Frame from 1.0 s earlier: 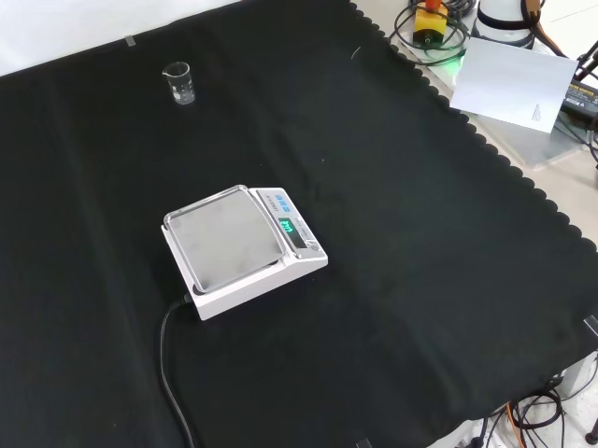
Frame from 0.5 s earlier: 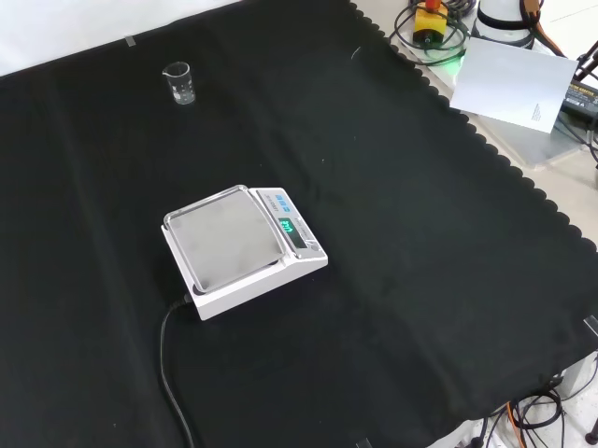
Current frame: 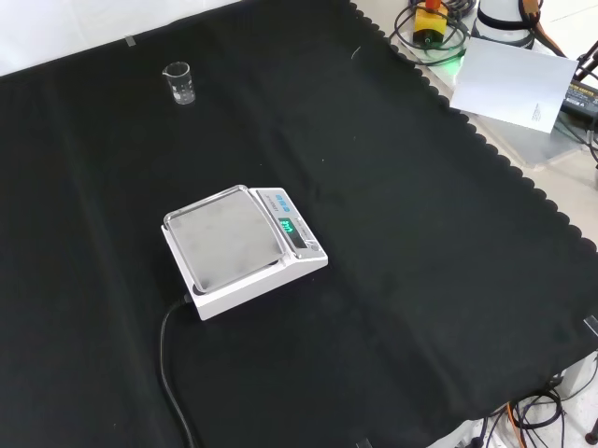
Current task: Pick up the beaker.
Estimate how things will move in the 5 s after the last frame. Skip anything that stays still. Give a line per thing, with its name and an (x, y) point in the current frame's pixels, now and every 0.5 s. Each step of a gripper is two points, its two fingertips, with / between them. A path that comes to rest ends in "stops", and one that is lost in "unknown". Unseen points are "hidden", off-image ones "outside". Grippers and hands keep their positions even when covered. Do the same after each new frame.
white-fingered robot gripper: outside outside outside outside outside (186, 28)/(218, 33) (173, 25)/(203, 32) (167, 11)/(199, 20) (163, 5)/(196, 16) (162, 29)/(202, 38) (162, 54)/(208, 61)

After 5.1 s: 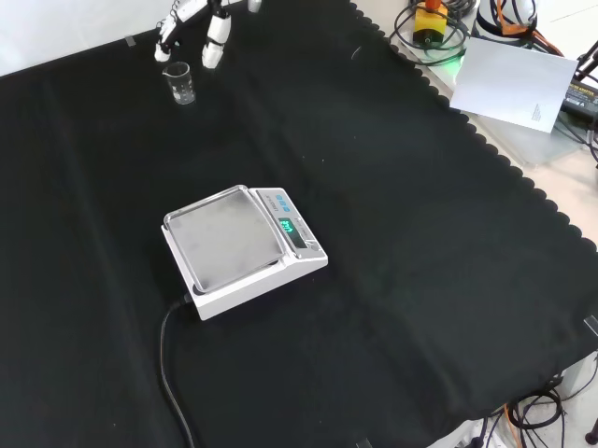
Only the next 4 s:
small clear glass beaker: (180, 83) (180, 83) (180, 83) (180, 83) (184, 84) (191, 85) (200, 80) (193, 64) (192, 41)
white-fingered robot gripper: (162, 59)/(209, 65) (142, 57)/(188, 65) (141, 57)/(183, 64) (150, 69)/(192, 73) (161, 82)/(200, 83) (173, 91)/(204, 89) (187, 84)/(201, 86) (181, 68)/(196, 73) (178, 45)/(194, 49)

